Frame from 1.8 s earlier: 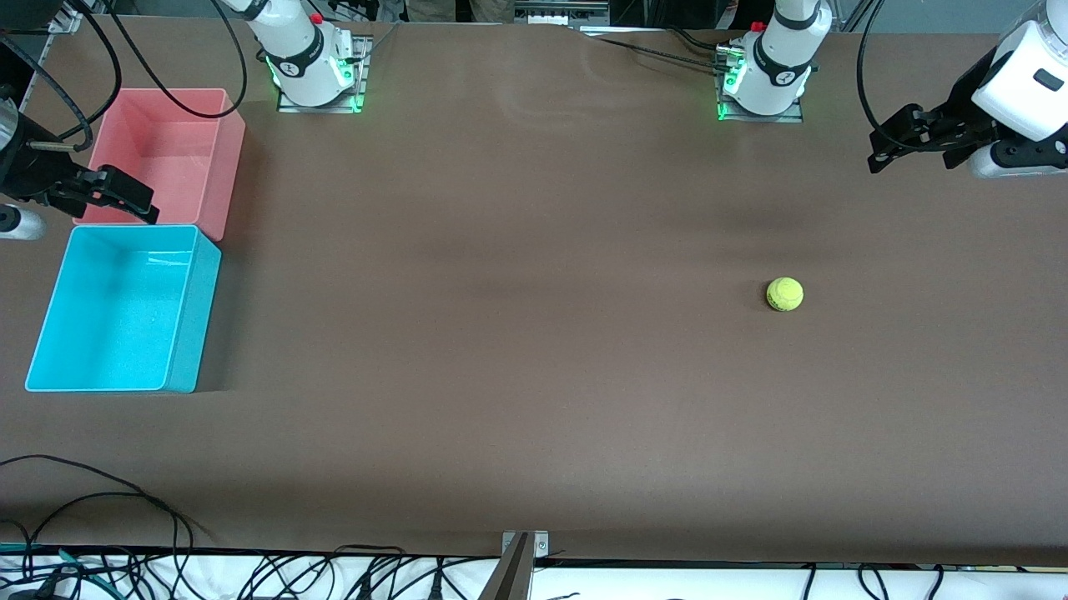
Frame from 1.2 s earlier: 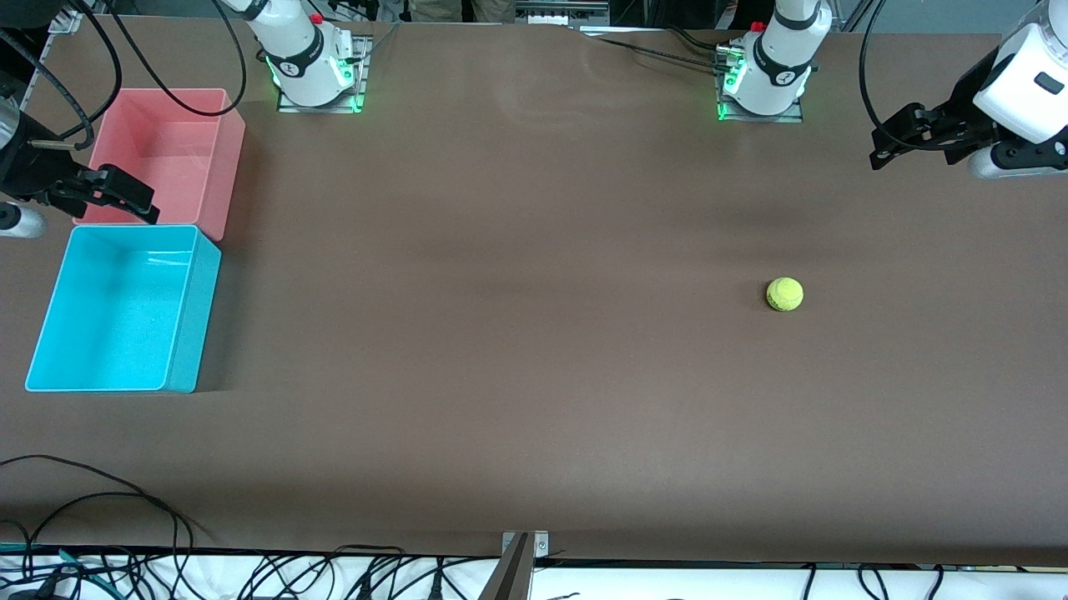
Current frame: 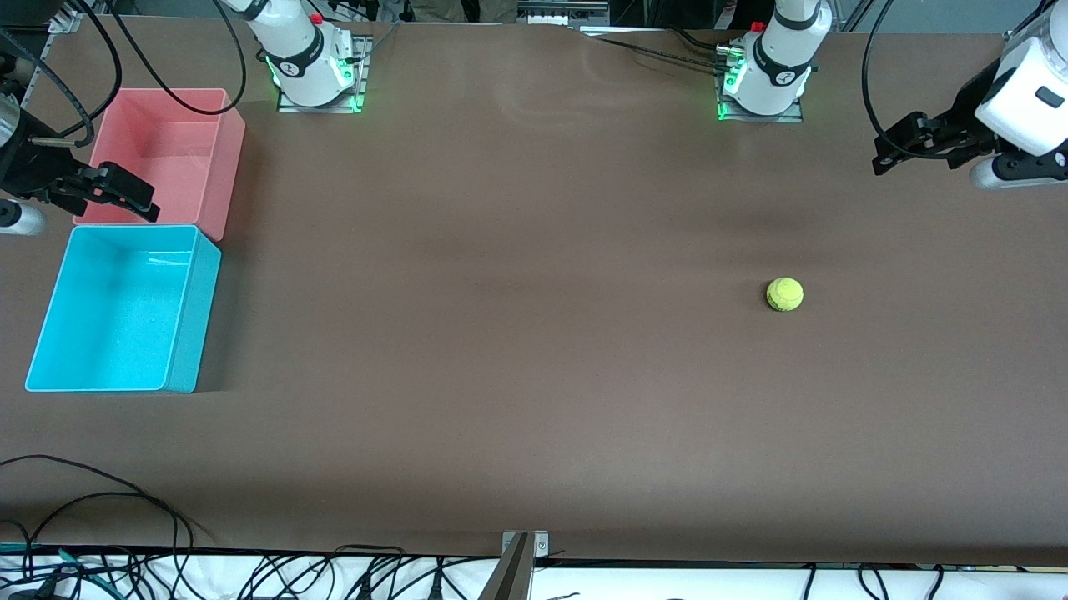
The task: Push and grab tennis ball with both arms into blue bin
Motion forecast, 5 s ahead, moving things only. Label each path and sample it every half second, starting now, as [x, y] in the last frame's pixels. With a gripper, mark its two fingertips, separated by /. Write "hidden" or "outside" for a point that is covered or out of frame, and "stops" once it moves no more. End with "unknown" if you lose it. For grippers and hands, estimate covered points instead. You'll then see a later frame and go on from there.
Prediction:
robot's left gripper: [878, 166]/[946, 161] [871, 197]/[937, 191] [862, 221]/[925, 219] [837, 247]/[894, 247] [805, 257]/[855, 258] [798, 250]/[827, 252] [811, 249]/[812, 250] [818, 266]/[818, 267] [806, 280]/[806, 280] [810, 284]/[810, 285] [806, 290]/[806, 291]

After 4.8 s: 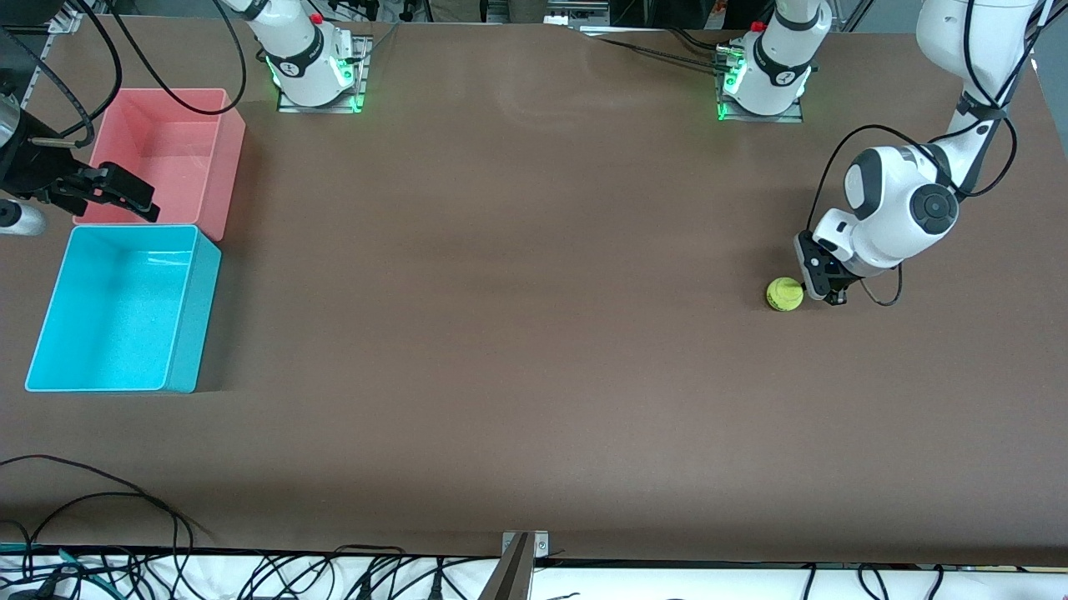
yellow tennis ball: [784, 295] [784, 295] [784, 295] [704, 299] [572, 300] [436, 300] [319, 295] [251, 286] [245, 278] [257, 271] [263, 265]
robot's left gripper: [807, 287]/[807, 288] [805, 292]/[806, 293] [805, 295]/[805, 295] [734, 300]/[735, 301] [715, 297]/[715, 298] [733, 293]/[740, 308] [752, 269]/[771, 310] [783, 245]/[809, 289] [802, 231]/[832, 278] [837, 194]/[884, 241] [858, 152]/[921, 188]
robot's right gripper: [86, 210]/[152, 216] [86, 210]/[152, 216] [86, 210]/[152, 216] [86, 210]/[152, 216] [86, 210]/[152, 216] [113, 227]/[176, 232] [171, 267]/[226, 269] [187, 276]/[239, 278] [197, 276]/[248, 276] [223, 286]/[270, 284] [233, 274]/[277, 272]

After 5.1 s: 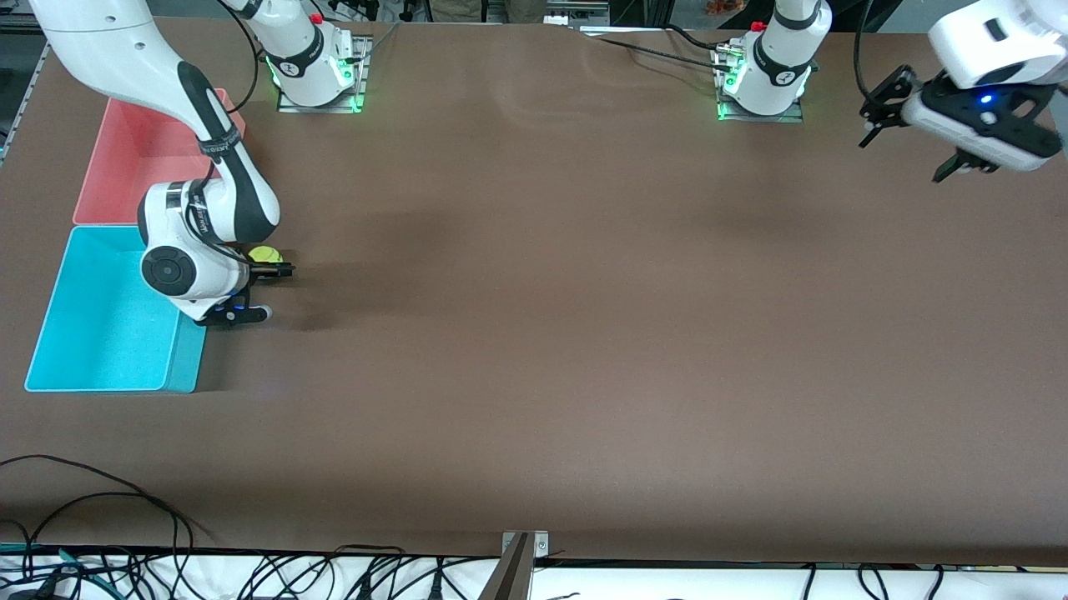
yellow tennis ball: [264, 263] [262, 262] [260, 263] [248, 268] [177, 267] [142, 260] [154, 261] [169, 268] stops
robot's left gripper: [868, 142]/[935, 174] [892, 143]/[964, 160] [892, 150]/[963, 166] [889, 153]/[959, 169] [883, 152]/[954, 169] [879, 152]/[950, 168] [879, 154]/[949, 165] stops
robot's right gripper: [235, 273]/[279, 271] [236, 265]/[280, 263] [245, 265]/[276, 263] [237, 269]/[267, 267] [169, 273]/[201, 267] [134, 261]/[159, 253] [162, 263]/[181, 254] [155, 267]/[182, 255] [135, 267]/[162, 253] [58, 249]/[99, 234] [15, 249]/[73, 247]

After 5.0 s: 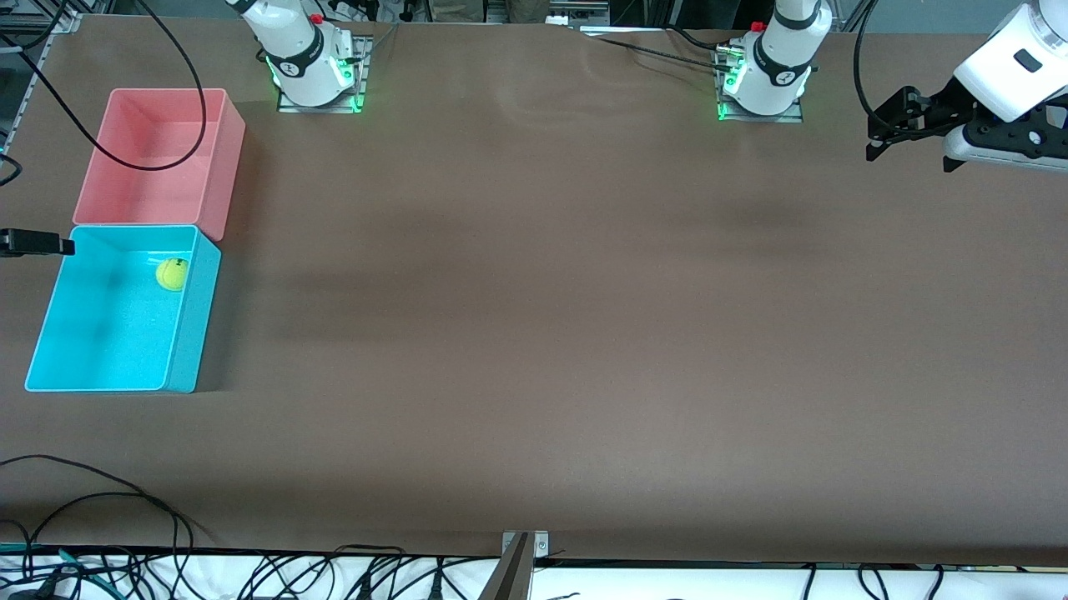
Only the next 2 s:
robot's right gripper: [13, 249]/[72, 247] outside/[56, 238] [70, 201]/[131, 210] stops

